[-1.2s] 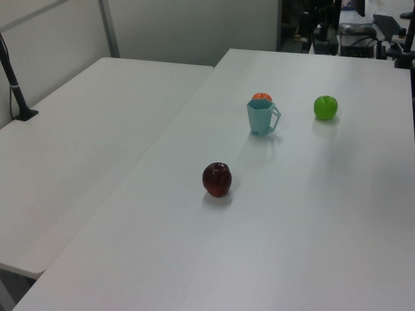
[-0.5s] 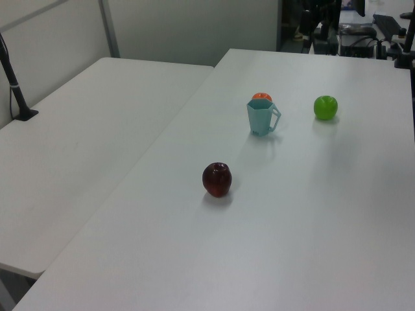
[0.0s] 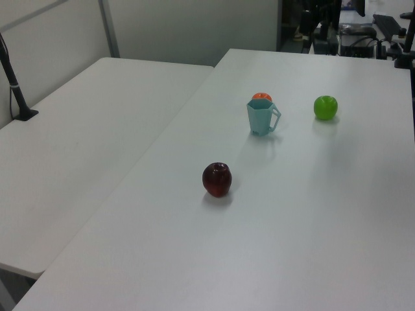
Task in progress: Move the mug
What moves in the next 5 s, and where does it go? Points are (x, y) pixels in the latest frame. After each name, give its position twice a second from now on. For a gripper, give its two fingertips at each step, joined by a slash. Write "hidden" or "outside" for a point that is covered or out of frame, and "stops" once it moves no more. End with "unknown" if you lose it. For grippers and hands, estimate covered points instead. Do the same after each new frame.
light blue mug: (263, 117) (263, 117) (263, 117) (263, 117) (263, 117) (263, 117) (262, 117) (261, 115) (271, 111) (290, 106) (305, 128)
gripper: (322, 39)/(306, 48) (317, 45)/(302, 53) (313, 66)/(299, 75) (293, 93)/(280, 103) (285, 106)/(274, 117) (281, 112)/(272, 122) (276, 119)/(272, 125) (275, 120)/(272, 124) (279, 108)/(276, 112) (306, 108)/(304, 112) (320, 129)/(319, 133)

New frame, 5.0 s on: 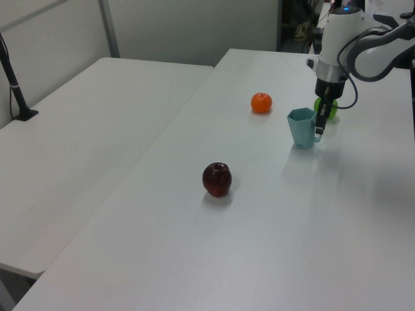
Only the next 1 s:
gripper: (320, 129)/(319, 133) (321, 129)/(319, 136) (325, 115)/(320, 130)

